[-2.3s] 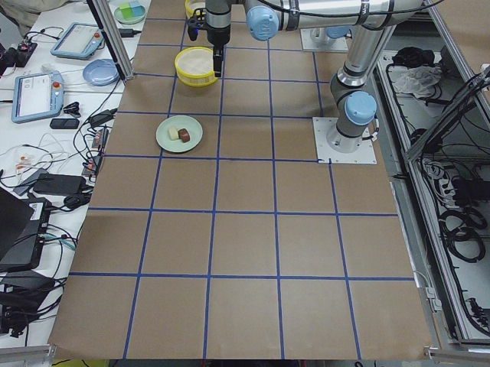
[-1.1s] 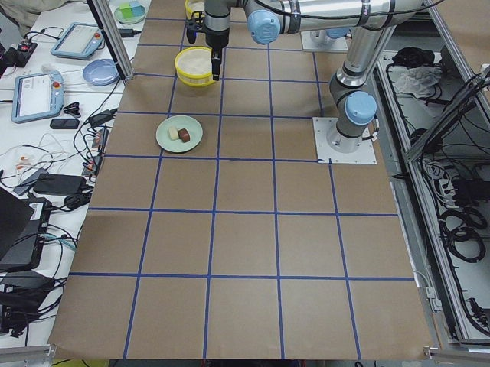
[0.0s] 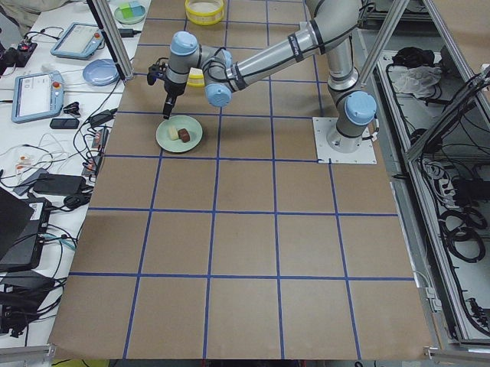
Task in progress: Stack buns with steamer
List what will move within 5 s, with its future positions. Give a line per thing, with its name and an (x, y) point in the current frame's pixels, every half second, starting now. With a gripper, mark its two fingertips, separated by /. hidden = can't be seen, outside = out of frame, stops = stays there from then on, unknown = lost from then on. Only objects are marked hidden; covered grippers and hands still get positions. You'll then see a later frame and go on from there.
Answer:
pale cream bun: (173, 133) (173, 133) (173, 133) (173, 133) (173, 132) (171, 102) (169, 71) (180, 65) (189, 66) (188, 66) hidden
robot's left gripper: (166, 119)/(172, 105) (166, 138)/(168, 122) (168, 140)/(167, 123) (176, 142)/(174, 126) (173, 134)/(172, 130) (168, 106)/(166, 103) (171, 70)/(169, 68) (184, 61)/(181, 58) (195, 63)/(183, 54) (183, 60)/(169, 45) (168, 92)/(161, 73)

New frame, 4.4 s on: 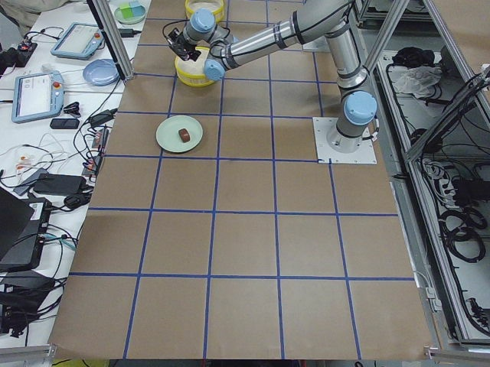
brown bun: (184, 135) (184, 135) (184, 135) (184, 135) (184, 135) (181, 130) (179, 125) (177, 120) stops
robot's left gripper: (188, 59)/(173, 45) (170, 82)/(160, 63) (171, 121)/(169, 103) (181, 135)/(181, 119) (187, 142)/(186, 125) (185, 140)/(184, 132) (181, 135)/(180, 131) (179, 124)/(178, 121) stops
robot's right gripper: outside outside outside outside outside (207, 0)/outside (207, 2)/outside (207, 1)/(207, 0) outside outside outside

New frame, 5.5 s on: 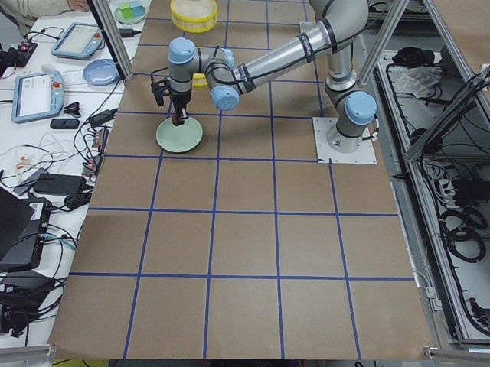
yellow steamer tier: (194, 14) (197, 29) (200, 44) (200, 50) (198, 52) stops
robot's right gripper: (198, 1)/outside (201, 19)/(202, 18) (204, 35)/(205, 34) (204, 40)/(205, 39) (203, 41)/(204, 40) stops

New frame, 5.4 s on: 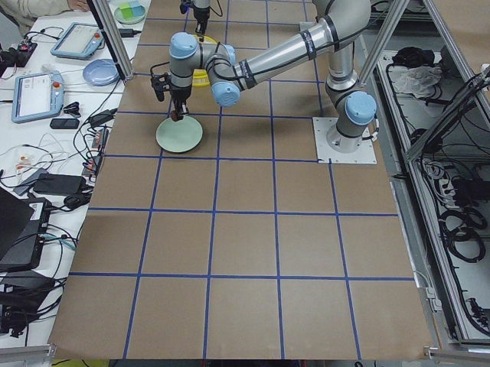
brown bun: (177, 115) (176, 115) (176, 114) (175, 101) (176, 80) (182, 70) (189, 59) (195, 55) (200, 56) (205, 57) (205, 57)
robot's left gripper: (179, 118)/(178, 116) (179, 119)/(178, 116) (179, 119)/(178, 116) (177, 105)/(175, 103) (176, 77)/(174, 74) (184, 57)/(182, 55) (190, 54)/(188, 52) (196, 58)/(191, 53) (200, 59)/(186, 45) (198, 55)/(184, 40) (185, 65)/(178, 47)
robot's right gripper: (202, 43)/(202, 42) (202, 43)/(202, 42) (201, 43)/(202, 41) (199, 37)/(202, 31) (213, 19)/(218, 10) outside outside stops

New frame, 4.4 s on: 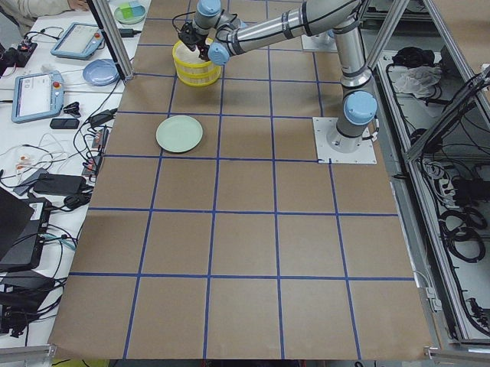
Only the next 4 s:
robot's left gripper: (199, 57)/(185, 42) (187, 61)/(178, 43) (191, 80)/(189, 63) (213, 72)/(213, 57) (223, 58)/(223, 41) (227, 61)/(227, 44) stops

